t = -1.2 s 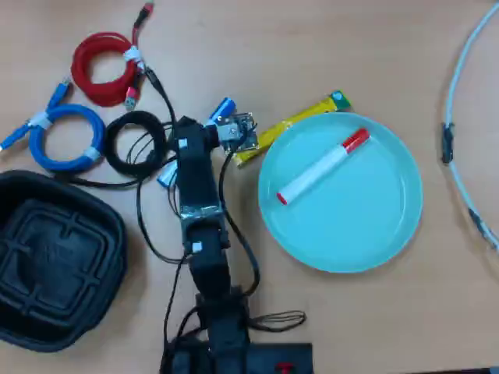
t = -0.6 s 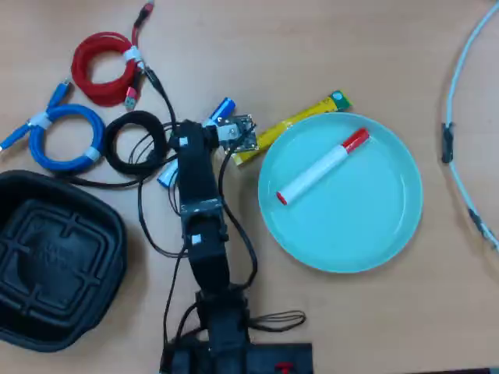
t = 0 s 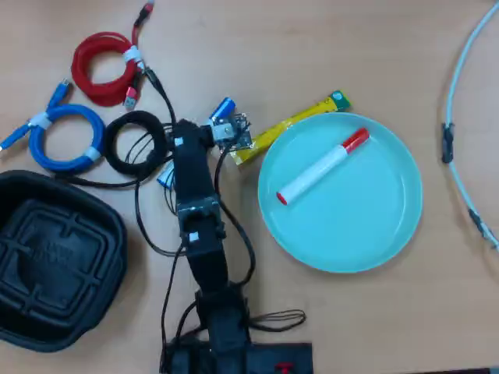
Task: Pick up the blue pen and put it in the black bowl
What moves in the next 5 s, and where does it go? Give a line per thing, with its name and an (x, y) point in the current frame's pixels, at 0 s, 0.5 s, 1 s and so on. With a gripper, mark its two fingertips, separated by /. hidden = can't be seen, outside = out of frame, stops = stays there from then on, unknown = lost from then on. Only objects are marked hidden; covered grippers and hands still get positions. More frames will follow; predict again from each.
blue-capped marker pen: (196, 142) (196, 142) (195, 144) (197, 151) (199, 161) (191, 165) (152, 179) (89, 224) (43, 252) (35, 257) (42, 260)
gripper: (171, 138)/(191, 152) (180, 144)/(190, 151) (181, 150)/(190, 157) (188, 163)/(195, 172) (198, 176)/(201, 181) (192, 167)/(194, 170) (147, 169)/(149, 172) (65, 227)/(69, 229) (11, 250)/(15, 251) (5, 260)/(10, 261) (23, 267)/(27, 268)

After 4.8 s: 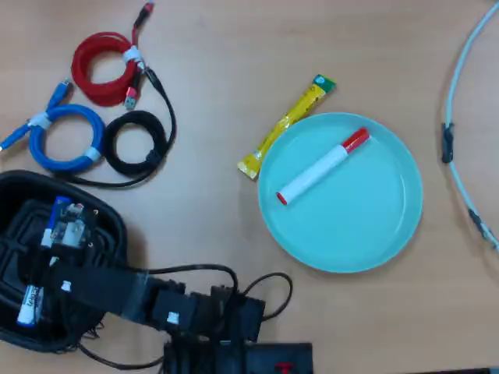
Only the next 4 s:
blue-capped marker pen: (44, 261) (38, 260) (30, 258) (26, 256) stops
gripper: (18, 263)/(22, 264) (25, 269)/(29, 270) (25, 270)/(54, 276) (46, 252)/(46, 252) (136, 159)/(136, 159) (211, 183)/(211, 183) (226, 208)/(226, 208) (226, 221)/(226, 221) (225, 226)/(225, 226)

